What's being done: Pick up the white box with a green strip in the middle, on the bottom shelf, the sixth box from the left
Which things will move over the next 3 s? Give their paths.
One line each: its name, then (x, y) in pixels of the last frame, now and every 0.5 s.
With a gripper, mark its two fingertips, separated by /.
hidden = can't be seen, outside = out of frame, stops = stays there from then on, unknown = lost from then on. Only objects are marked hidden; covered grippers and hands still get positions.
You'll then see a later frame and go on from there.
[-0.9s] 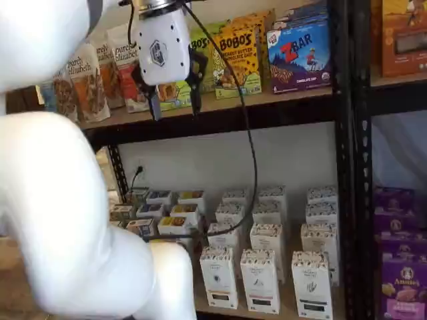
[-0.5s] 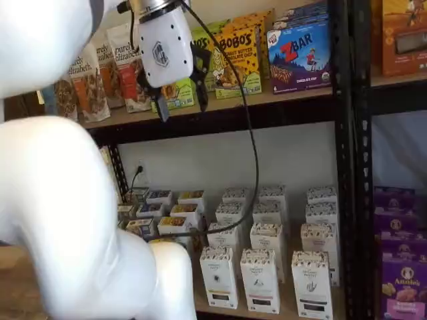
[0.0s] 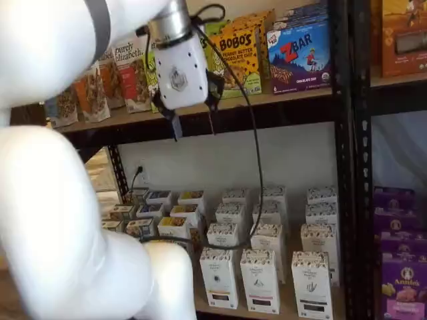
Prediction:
gripper: (179, 133)/(214, 127) (203, 166)/(236, 162) (220, 203)/(252, 202) (233, 234)/(264, 234) (244, 249)/(273, 247) (253, 250)/(281, 249) (269, 251)/(296, 249)

